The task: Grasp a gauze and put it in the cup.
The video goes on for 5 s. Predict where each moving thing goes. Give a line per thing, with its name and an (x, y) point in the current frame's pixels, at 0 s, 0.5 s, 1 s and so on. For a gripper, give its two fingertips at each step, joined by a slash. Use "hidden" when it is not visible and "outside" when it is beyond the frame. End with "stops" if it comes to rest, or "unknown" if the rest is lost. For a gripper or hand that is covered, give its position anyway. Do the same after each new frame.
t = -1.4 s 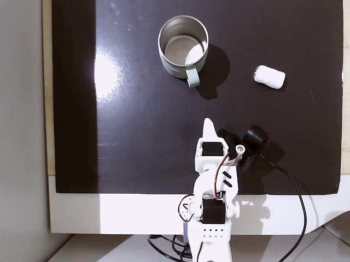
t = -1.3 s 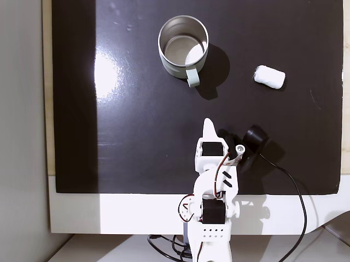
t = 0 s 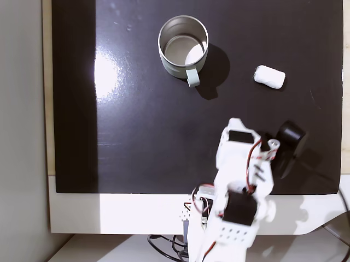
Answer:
white gauze roll: (270, 77) (270, 77) (270, 77) (270, 77) (269, 78) (271, 83) (279, 77) hidden hidden hidden hidden
gripper: (232, 119)/(232, 119) (261, 110)/(263, 102) (282, 90)/(287, 71) (275, 88)/(279, 71) (264, 87)/(267, 70) (265, 87)/(265, 84) (278, 76)/(279, 72) (236, 49)/(237, 44) (181, 44)/(181, 39) (175, 47)/(175, 42) (177, 46)/(176, 15)

